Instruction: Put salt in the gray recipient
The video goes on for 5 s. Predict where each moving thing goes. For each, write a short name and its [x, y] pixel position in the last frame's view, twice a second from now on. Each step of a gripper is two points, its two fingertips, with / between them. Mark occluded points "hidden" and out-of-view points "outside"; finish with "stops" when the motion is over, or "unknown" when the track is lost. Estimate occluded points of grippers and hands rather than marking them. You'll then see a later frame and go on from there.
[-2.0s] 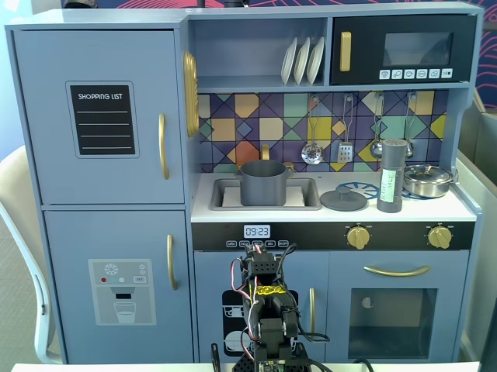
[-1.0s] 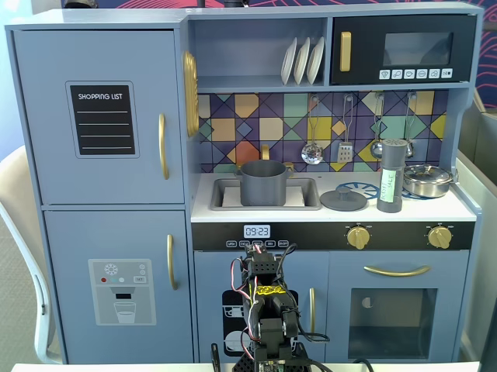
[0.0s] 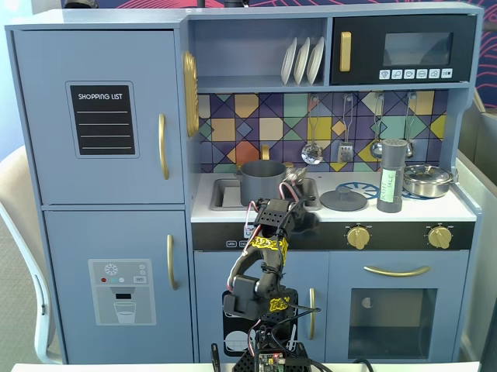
gray salt shaker with label: [391, 176] [391, 176] [391, 176] [391, 176] [391, 176] [392, 176] [393, 174] [378, 158] [332, 120] [285, 110] [252, 111]
black robot gripper: [307, 216]/[318, 219] [341, 184]/[360, 188] [360, 170]/[384, 175] [371, 170]/[396, 174] [378, 168]/[404, 171] [384, 166]/[411, 169] [384, 164]/[411, 168] [370, 149]/[395, 154] [326, 115]/[344, 118] [288, 114]/[284, 97] [259, 119]/[250, 93]

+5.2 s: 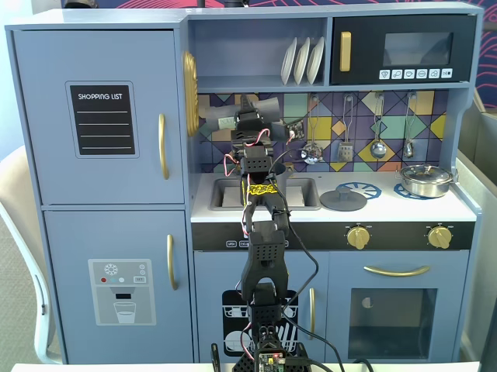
gray salt shaker with label: [242, 114] [238, 114] [236, 121] [241, 129] [241, 123] [243, 128] [241, 129] [236, 120] [243, 117] [252, 120] [275, 129]
black robot gripper: [249, 122]/[244, 95] [239, 125]/[246, 98] [232, 132]/[248, 110] [236, 139]/[255, 120] [237, 133]/[255, 113] [238, 138]/[256, 119] [236, 139]/[255, 120] [232, 130]/[249, 109] [238, 127]/[255, 105] [252, 130]/[260, 106] [285, 135]/[274, 115]

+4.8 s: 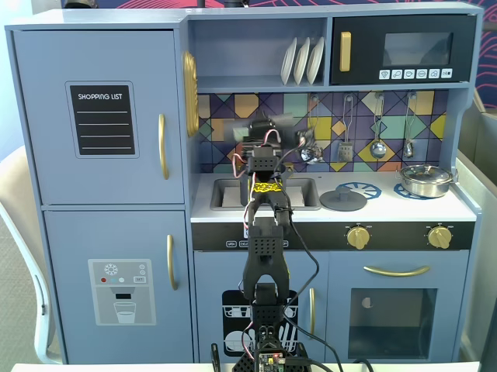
gray salt shaker with label: [260, 127] [298, 133] [340, 131] [372, 138] [390, 159] [394, 173] [394, 176] stops
black robot gripper: [267, 136]/[262, 111] [311, 134]/[291, 120] [332, 121]/[355, 129] [362, 128]/[390, 127] [380, 149]/[408, 149] [385, 163]/[412, 166] [385, 166]/[412, 169] [387, 174]/[417, 179] [378, 175]/[405, 181] [344, 181]/[362, 184] [281, 219]/[290, 220]

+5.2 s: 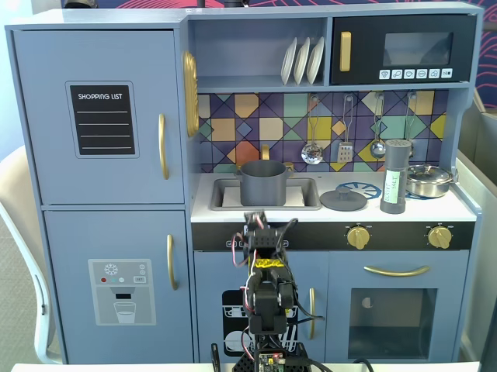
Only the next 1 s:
black robot gripper: [256, 235]/[261, 235] [258, 263]/[262, 263] [262, 260]/[266, 260]

